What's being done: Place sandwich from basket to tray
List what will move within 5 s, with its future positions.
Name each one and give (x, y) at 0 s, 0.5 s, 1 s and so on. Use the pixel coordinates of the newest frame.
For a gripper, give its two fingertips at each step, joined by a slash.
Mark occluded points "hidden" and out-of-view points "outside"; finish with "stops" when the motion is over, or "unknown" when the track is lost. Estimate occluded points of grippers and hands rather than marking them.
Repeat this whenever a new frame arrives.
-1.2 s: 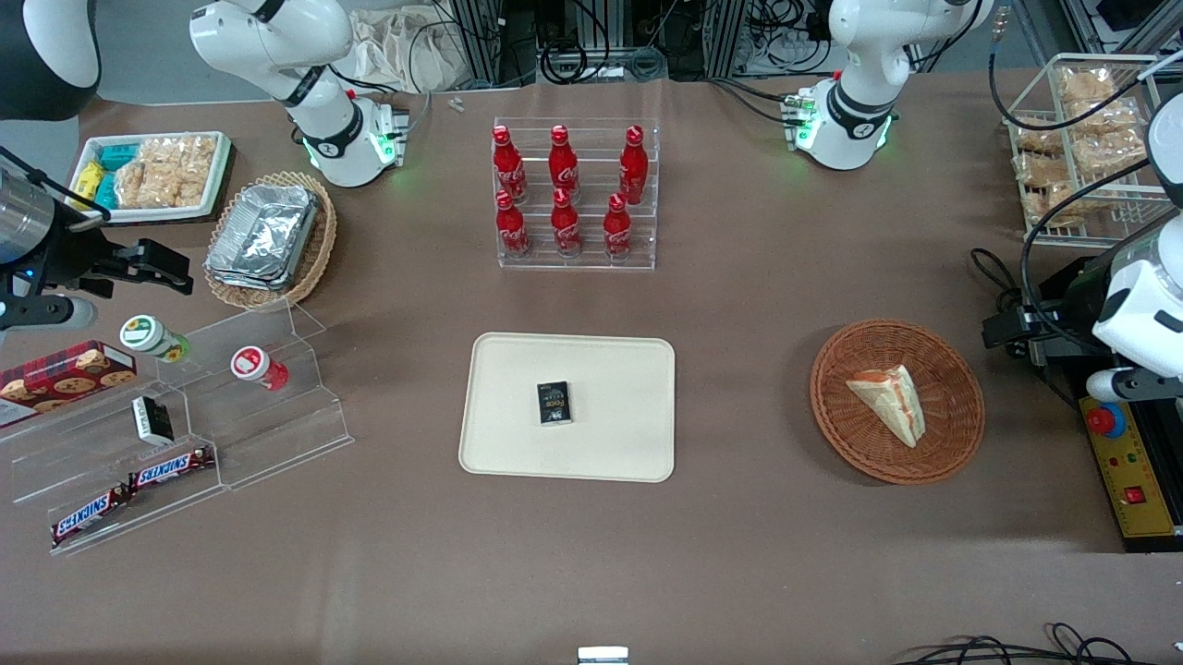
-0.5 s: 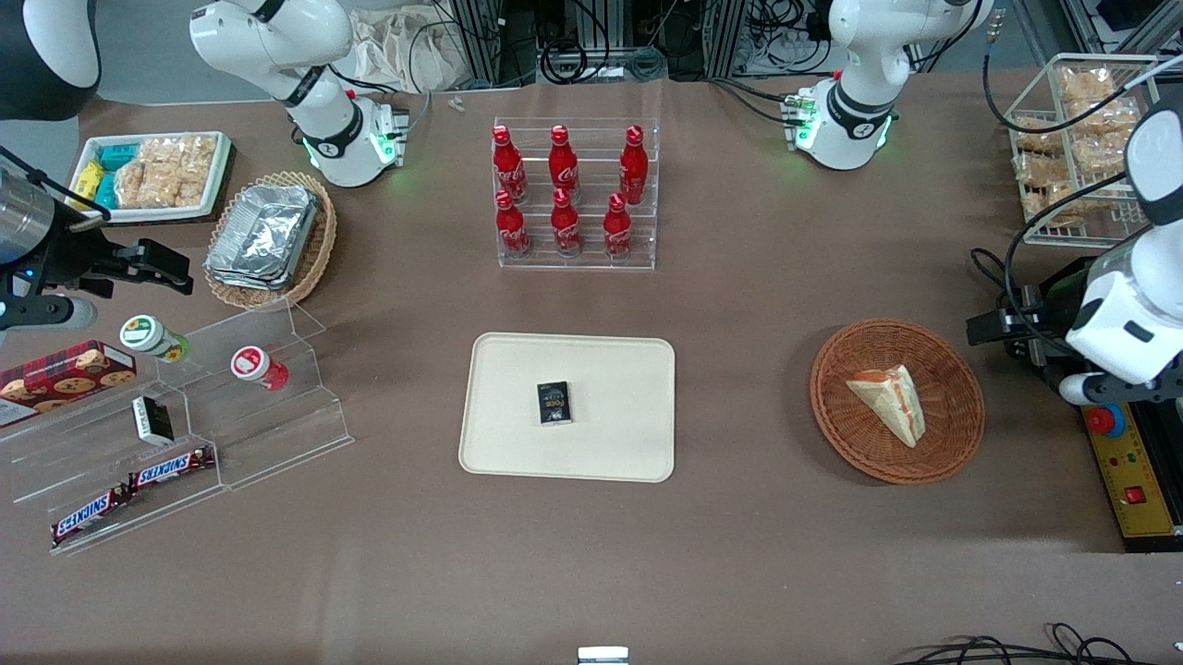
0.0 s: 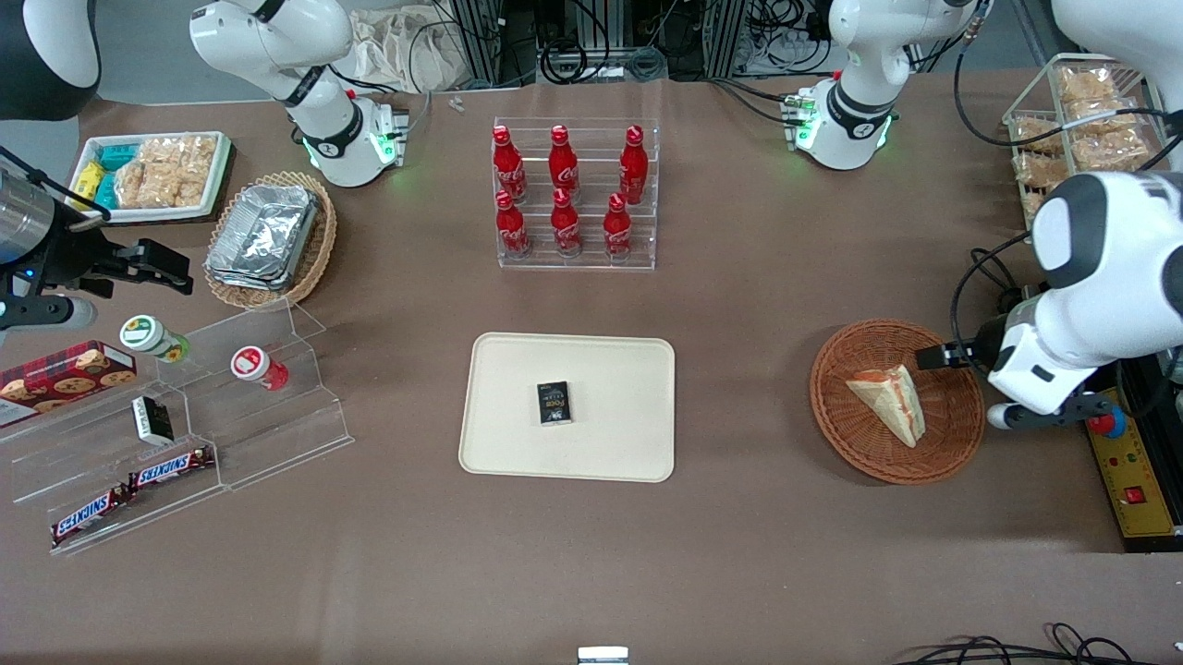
wrapped triangular sandwich: (891, 401) (891, 401) (891, 401) (906, 385) (921, 367) (871, 349) hidden hidden hidden hidden hidden
gripper: (923, 372)/(981, 362) (905, 396)/(952, 378) (888, 412)/(927, 388) (888, 398)/(907, 386) (917, 363)/(931, 355) (877, 338)/(888, 334) (756, 325)/(767, 325) (673, 341)/(682, 342) (645, 376)/(654, 378) (645, 385)/(667, 388) (645, 381)/(696, 384)

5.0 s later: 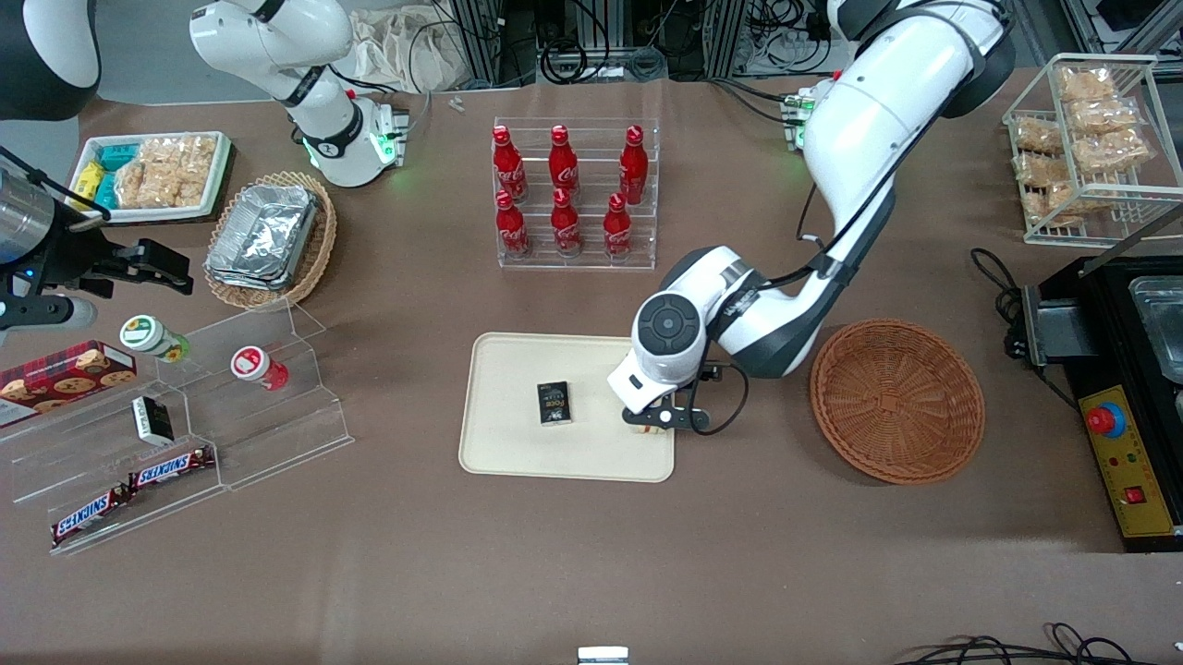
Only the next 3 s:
gripper: (648, 379)/(699, 382) (706, 353)/(767, 357) (839, 335)/(913, 337) (937, 314)/(1017, 312) (965, 310)/(1046, 305) (997, 305)/(1077, 302) (982, 303)/(1060, 297)

